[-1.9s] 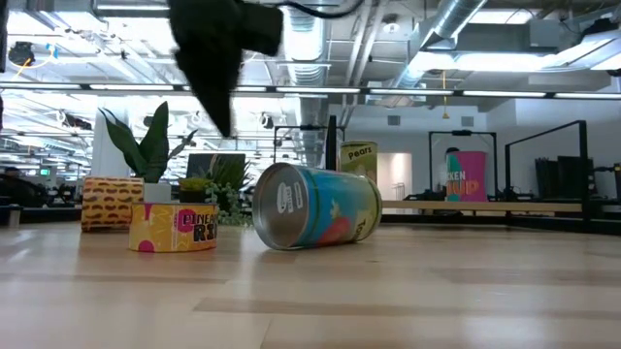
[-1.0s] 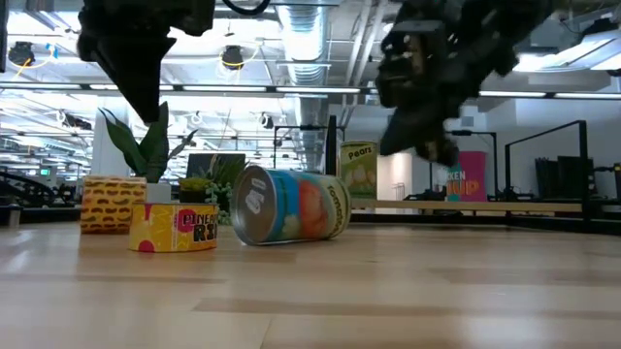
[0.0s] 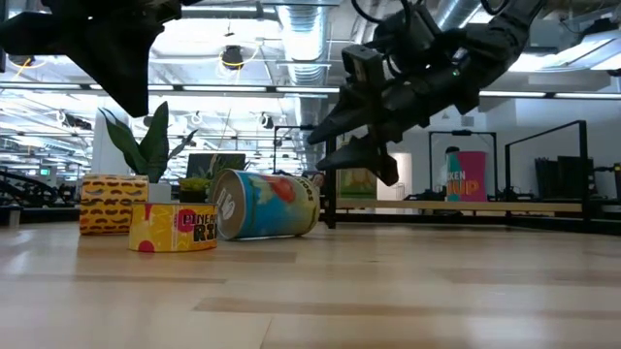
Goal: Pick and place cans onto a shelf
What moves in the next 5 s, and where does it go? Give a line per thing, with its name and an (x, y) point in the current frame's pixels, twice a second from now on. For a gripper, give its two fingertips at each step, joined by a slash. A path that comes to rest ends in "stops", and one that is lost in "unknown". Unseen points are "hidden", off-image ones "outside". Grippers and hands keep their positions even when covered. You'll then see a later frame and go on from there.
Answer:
blue tomatoes can: (266, 205) (240, 204) (222, 204) (203, 203) (195, 203) (225, 203) (255, 205) (270, 205) (258, 205) (240, 204) (213, 203)
robot's left gripper: (141, 115)/(141, 115) (136, 116)/(136, 116) (129, 117)/(129, 117) (179, 165)/(179, 165) (169, 188)/(169, 188) (238, 179)/(238, 179) (214, 155)/(214, 155) (181, 153)/(181, 153) (195, 167)/(195, 167) (193, 174)/(193, 174) (185, 163)/(185, 163)
robot's right gripper: (312, 135)/(320, 162) (300, 165)/(312, 189) (273, 150)/(283, 174) (289, 119)/(297, 146) (341, 62)/(347, 83) (361, 65)/(366, 82) (331, 139)/(338, 155) (313, 142)/(322, 168) (313, 144)/(322, 172) (305, 146)/(314, 174) (303, 146)/(311, 175)

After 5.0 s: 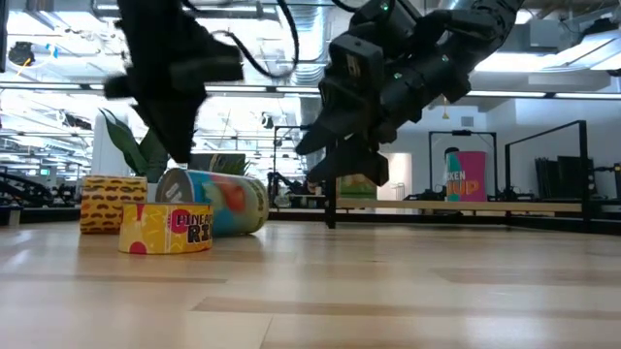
blue tomatoes can: (213, 203) (224, 203) (236, 203) (247, 204) (253, 204) (251, 205) (252, 203) (320, 176) (408, 141) (409, 147) (411, 153)
short yellow pineapple can: (166, 228) (166, 228) (166, 228) (165, 228) (158, 228) (148, 228) (142, 229) stops
robot's left gripper: (185, 163)/(185, 163) (217, 174)/(217, 174) (206, 191)/(206, 191) (232, 194)/(232, 194) (241, 193)/(241, 193) (243, 192)/(243, 192) (240, 192)/(240, 192) (225, 176)/(225, 176) (231, 162)/(231, 162) (236, 161)/(236, 161) (239, 159)/(239, 159)
robot's right gripper: (303, 146)/(311, 175) (303, 146)/(312, 175) (303, 147)/(313, 176) (302, 153)/(312, 178) (300, 167)/(309, 195) (301, 168)/(304, 181) (302, 173)/(303, 174) (351, 154)/(351, 155) (465, 93)/(465, 93) (437, 95)/(437, 95) (430, 125)/(430, 125)

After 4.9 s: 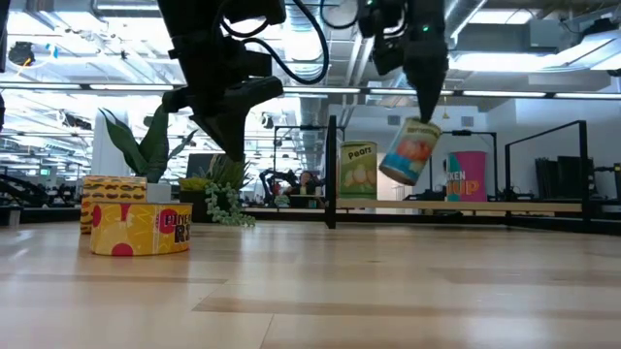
blue tomatoes can: (410, 151) (414, 160) (418, 168) (422, 171) (421, 171) (421, 171) (421, 171) (421, 171) (421, 171) (412, 171) (404, 172)
robot's right gripper: (431, 121)/(431, 121) (430, 137)/(430, 137) (431, 137)/(430, 137) (426, 135)/(425, 135) (422, 137)/(422, 136) (421, 141)/(421, 141) (441, 134)/(442, 134) (469, 132)/(469, 132) (461, 142)/(461, 142) (443, 151)/(444, 151) (423, 142)/(423, 143)

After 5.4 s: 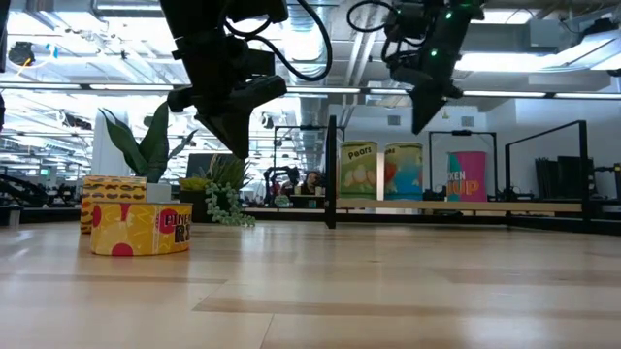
robot's left gripper: (244, 157)/(244, 157) (244, 157)/(244, 157) (244, 157)/(244, 157) (244, 157)/(244, 157) (238, 160)/(238, 160) (128, 124)/(128, 124) (89, 158)/(89, 158) (71, 161)/(71, 161) (84, 174)/(84, 174) (97, 144)/(97, 144) (112, 157)/(112, 157)
robot's right gripper: (412, 132)/(413, 132) (408, 159)/(408, 159) (405, 158)/(405, 158) (407, 158)/(407, 158) (430, 123)/(431, 123) (482, 49)/(482, 50) (491, 19)/(491, 20) stops

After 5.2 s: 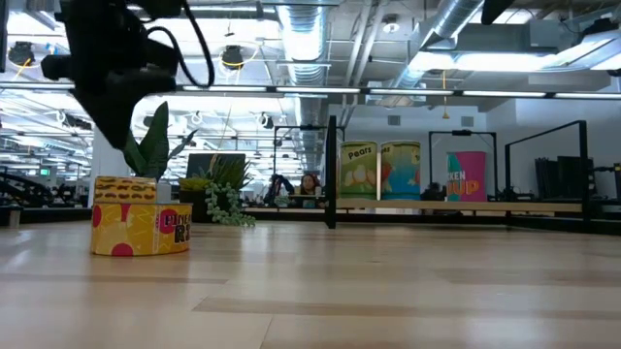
orange bean-patterned can: (125, 205) (125, 205) (125, 205) (125, 205) (129, 205) (147, 205) (157, 205) (156, 205) (159, 205) (166, 205) (177, 205)
robot's left gripper: (120, 148)/(120, 148) (147, 152)/(147, 152) (139, 156)/(139, 156) (99, 169)/(99, 169) (107, 175)/(107, 175) (87, 182)/(87, 182) (130, 157)/(130, 157) (154, 162)/(154, 162) (154, 171)/(154, 171) (161, 195)/(161, 195) (175, 172)/(175, 172)

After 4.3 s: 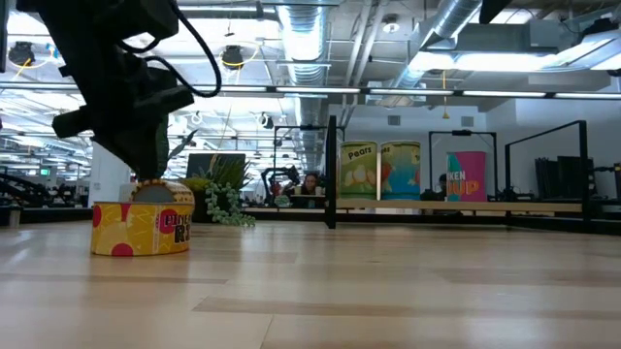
orange bean-patterned can: (161, 205) (172, 205) (183, 205) (189, 205) (185, 205) (181, 205) (212, 179) (242, 141) (248, 155) (245, 169) (212, 177)
robot's left gripper: (154, 178)/(154, 178) (172, 186)/(172, 186) (183, 161)/(184, 162) (191, 146)/(187, 153) (172, 174)/(163, 186) (175, 178)/(169, 191) (183, 187)/(183, 187) (198, 123)/(198, 123) (215, 132)/(215, 132) (213, 147)/(213, 147) (204, 147)/(204, 147)

